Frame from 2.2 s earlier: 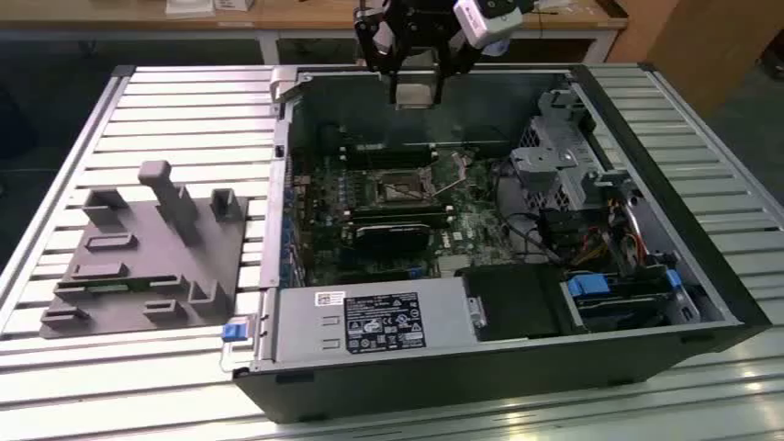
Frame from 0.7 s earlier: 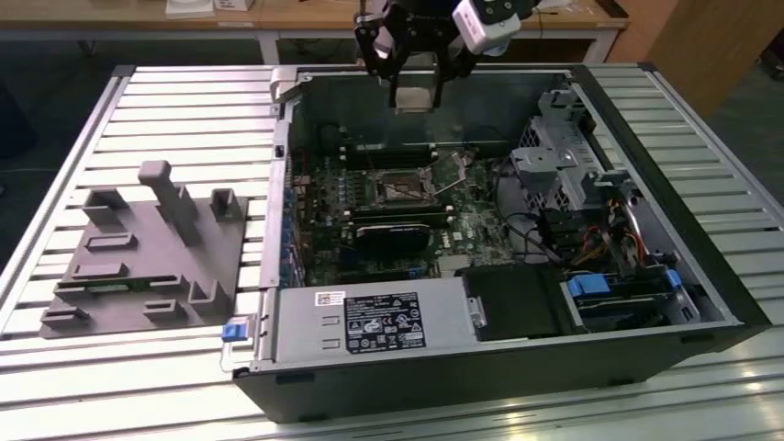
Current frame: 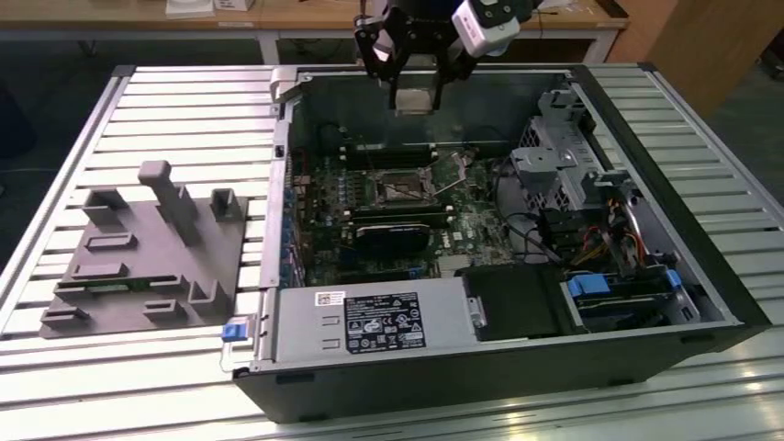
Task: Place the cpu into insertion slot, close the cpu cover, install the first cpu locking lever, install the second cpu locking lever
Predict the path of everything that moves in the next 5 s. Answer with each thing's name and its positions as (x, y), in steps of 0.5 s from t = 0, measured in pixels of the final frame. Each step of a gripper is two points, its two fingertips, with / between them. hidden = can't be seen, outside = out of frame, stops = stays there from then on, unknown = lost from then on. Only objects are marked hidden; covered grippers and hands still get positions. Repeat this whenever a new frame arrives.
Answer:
square silver CPU: (413, 102) (413, 103) (413, 105) (412, 107) (412, 110) (412, 113) (412, 115) stops
gripper: (431, 115)/(395, 115) (430, 116)/(395, 116) (430, 117)/(395, 117) (430, 119)/(394, 119) (430, 122)/(394, 122) (429, 125)/(394, 126) (429, 128)/(394, 127) (430, 130)/(395, 127) stops

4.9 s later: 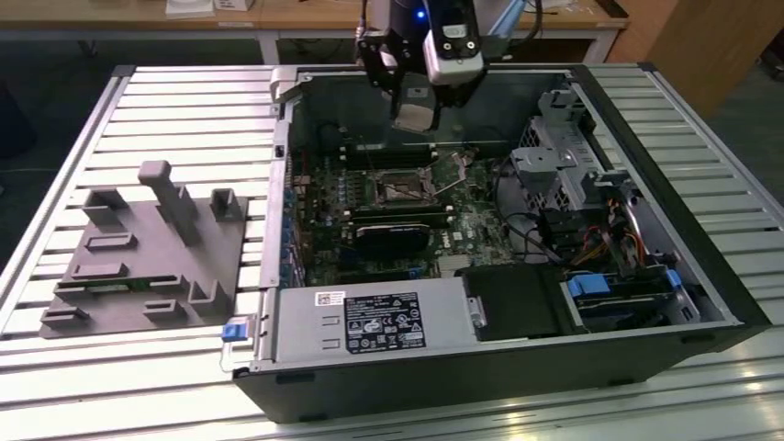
square silver CPU: (414, 119) (414, 120) (415, 121) (415, 122) (415, 123) (416, 125) (416, 127) (416, 129) (416, 131) stops
gripper: (433, 134)/(399, 126) (433, 136)/(400, 125) (434, 137)/(402, 125) (434, 139)/(403, 125) (434, 141)/(405, 126) (434, 144)/(407, 127) (434, 147)/(409, 129) (433, 150)/(411, 130) (432, 153)/(413, 132) stops

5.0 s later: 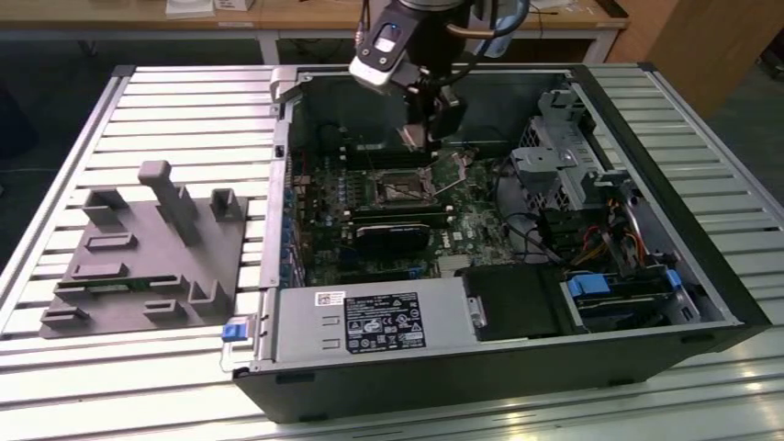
square silver CPU: (418, 136) (418, 139) (418, 142) (418, 146) (417, 151) (415, 157) (415, 161) (415, 166) (415, 170) (415, 174) (414, 178)
gripper: (431, 158)/(416, 136) (430, 161)/(418, 138) (428, 165)/(420, 141) (426, 170)/(420, 146) (424, 175)/(419, 151) (423, 179)/(417, 155) (422, 184)/(416, 160) (422, 187)/(416, 164) (422, 191)/(416, 168) (421, 195)/(415, 172) (420, 199)/(414, 176)

